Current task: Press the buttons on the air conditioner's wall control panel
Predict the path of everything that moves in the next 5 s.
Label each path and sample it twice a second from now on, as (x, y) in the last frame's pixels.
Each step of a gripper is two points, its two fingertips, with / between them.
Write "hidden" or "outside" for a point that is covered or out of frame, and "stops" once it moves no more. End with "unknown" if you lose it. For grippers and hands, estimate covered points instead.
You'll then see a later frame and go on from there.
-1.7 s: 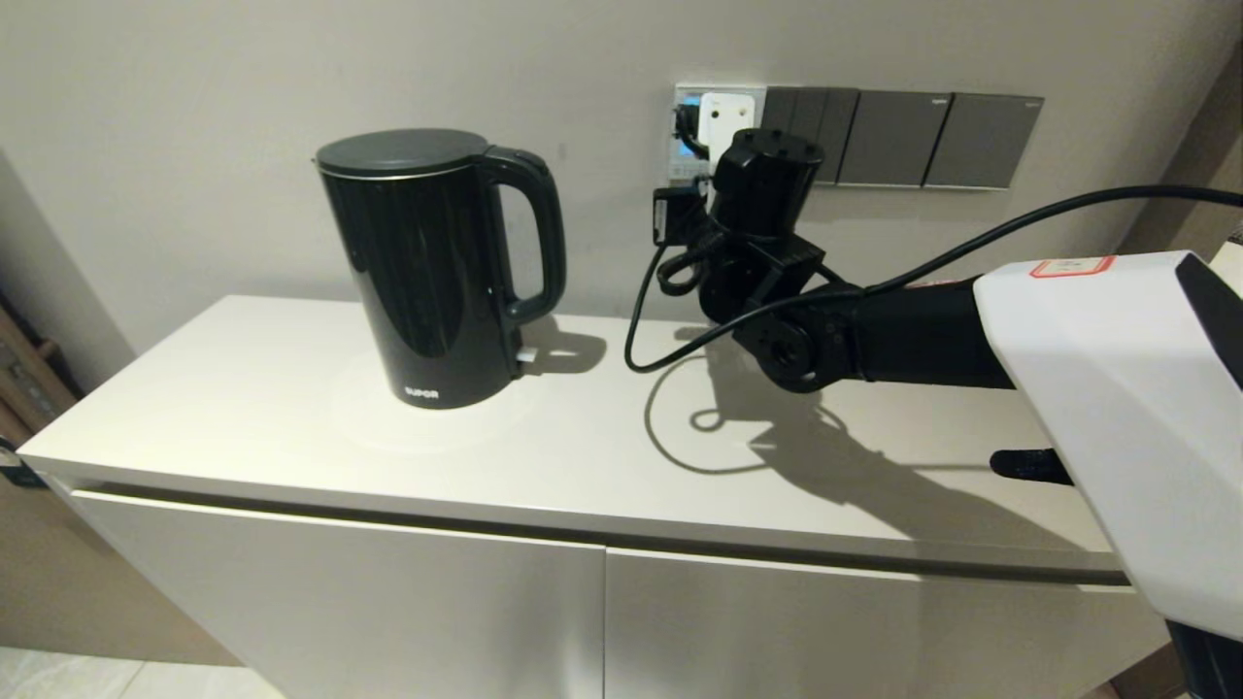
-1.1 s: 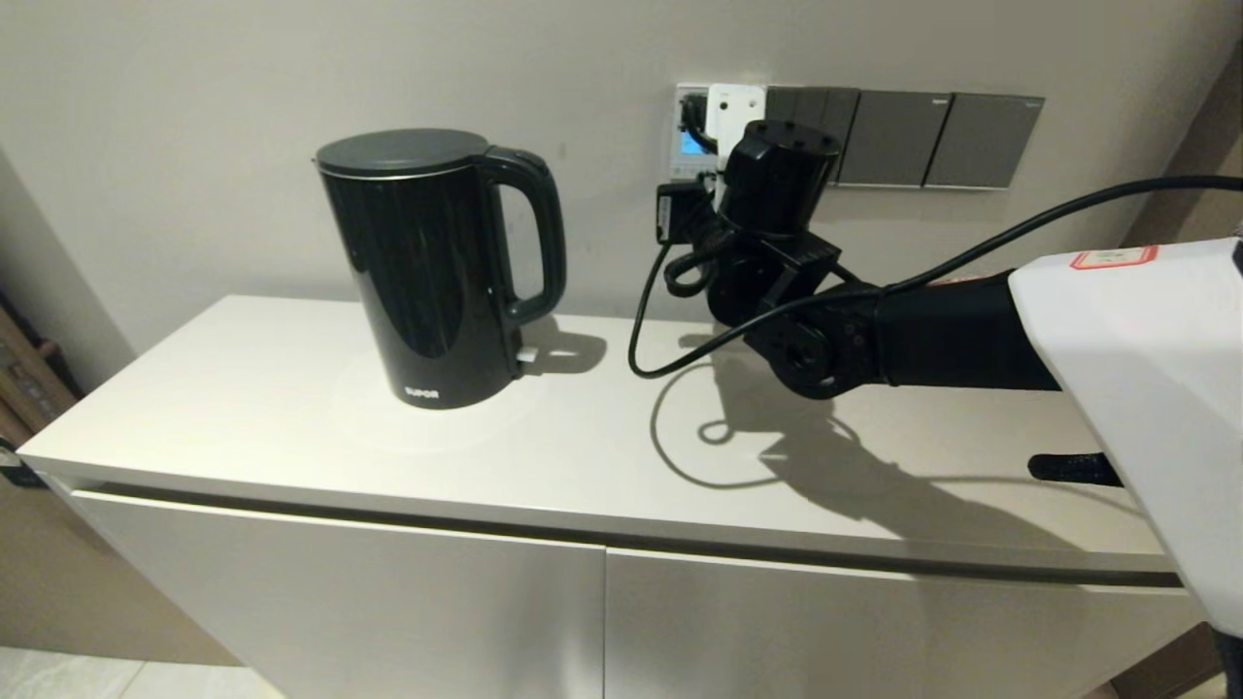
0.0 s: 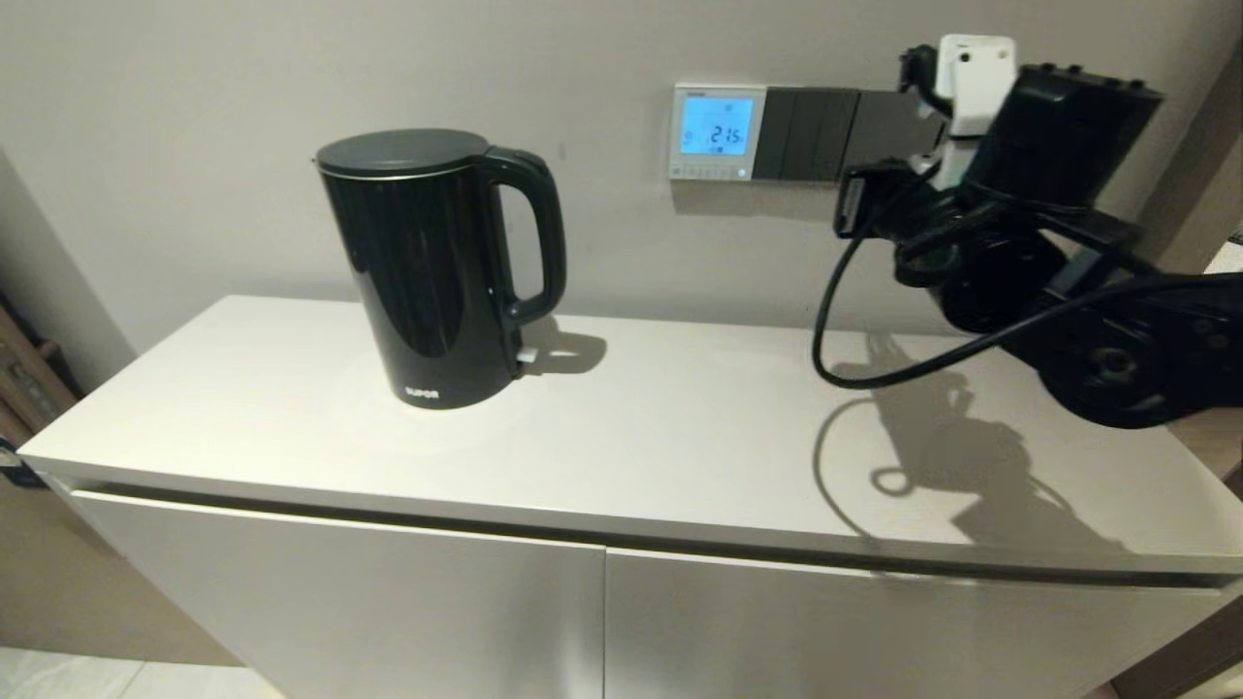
robot's right gripper: (867, 161)/(871, 161) (1125, 183)/(1130, 182) outside outside outside outside outside outside outside outside outside

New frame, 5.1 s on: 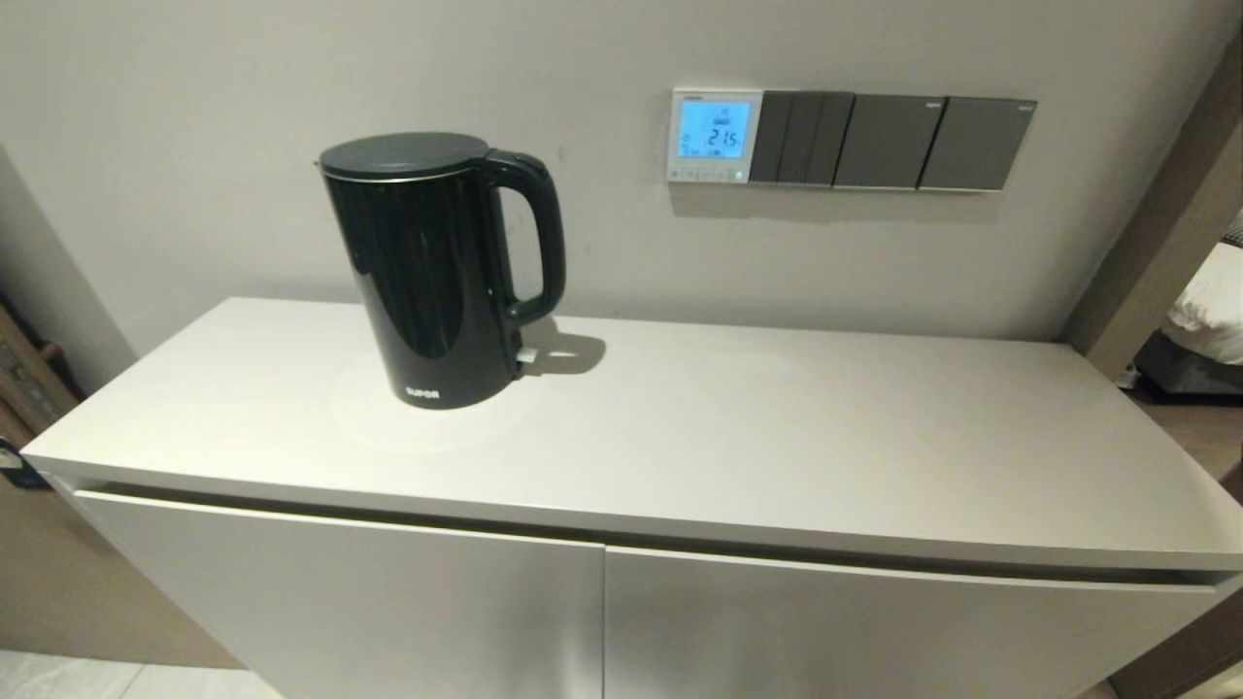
robot's right gripper: outside outside outside outside outside outside outside (1020, 183)/(1024, 184) (887, 158)/(891, 159) (795, 150)/(798, 150) (765, 180)/(768, 180)

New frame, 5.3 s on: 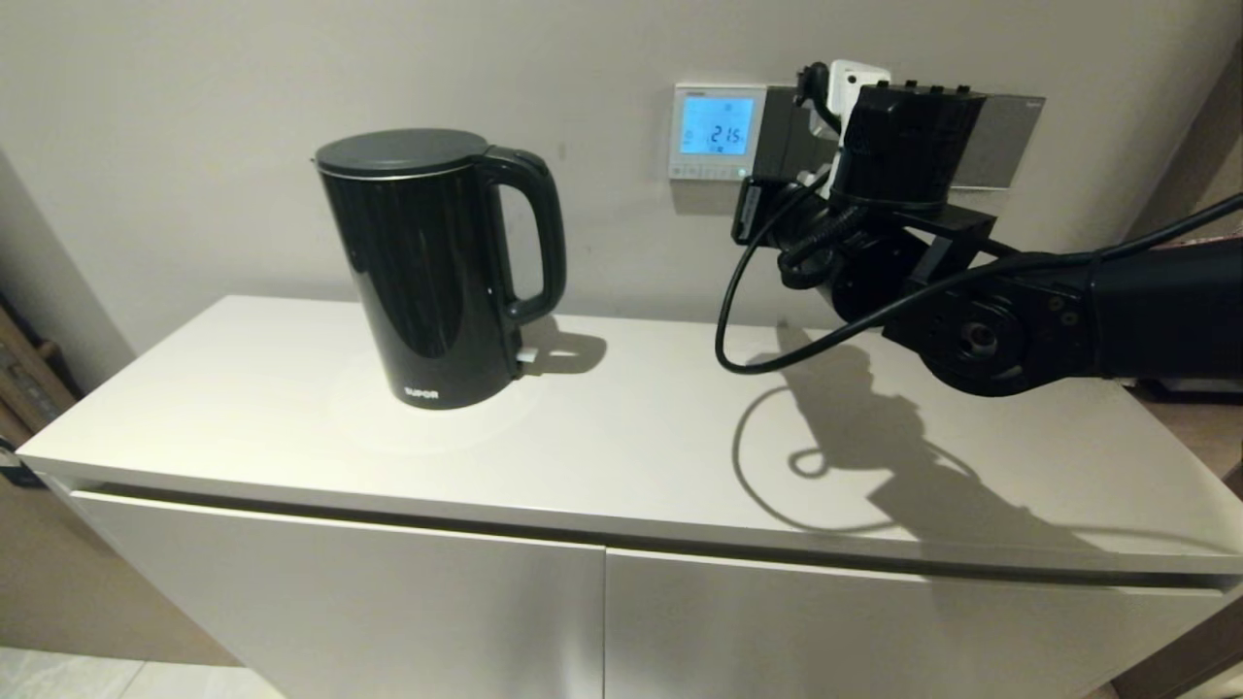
robot's right gripper: (760, 185)/(763, 185) (753, 177)/(757, 177) (745, 177)/(748, 177) (739, 175)/(742, 175) (734, 179)/(737, 179) (731, 174)/(734, 175) (726, 173)/(729, 173) (721, 174)/(724, 174) (721, 181)/(724, 181) (731, 170)/(735, 169) (874, 153)/(878, 153)

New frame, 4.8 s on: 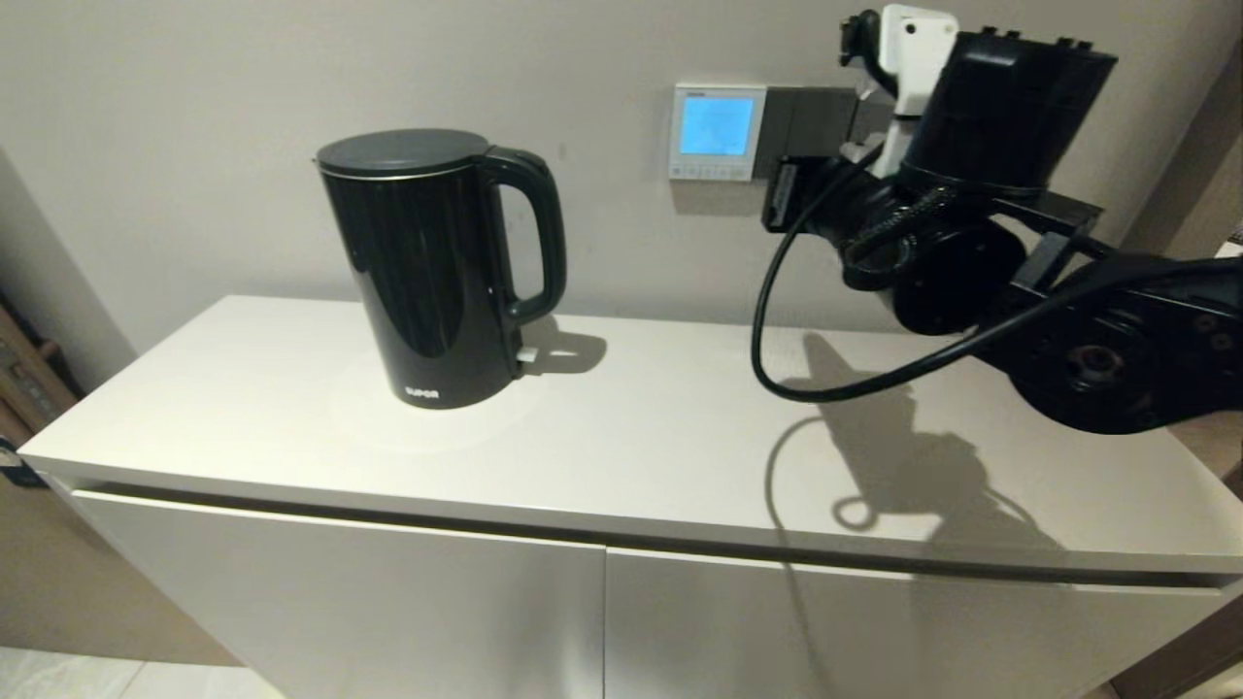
robot's right gripper: (793, 157)/(797, 157) (1018, 170)/(1023, 170) outside outside outside outside outside outside outside stops

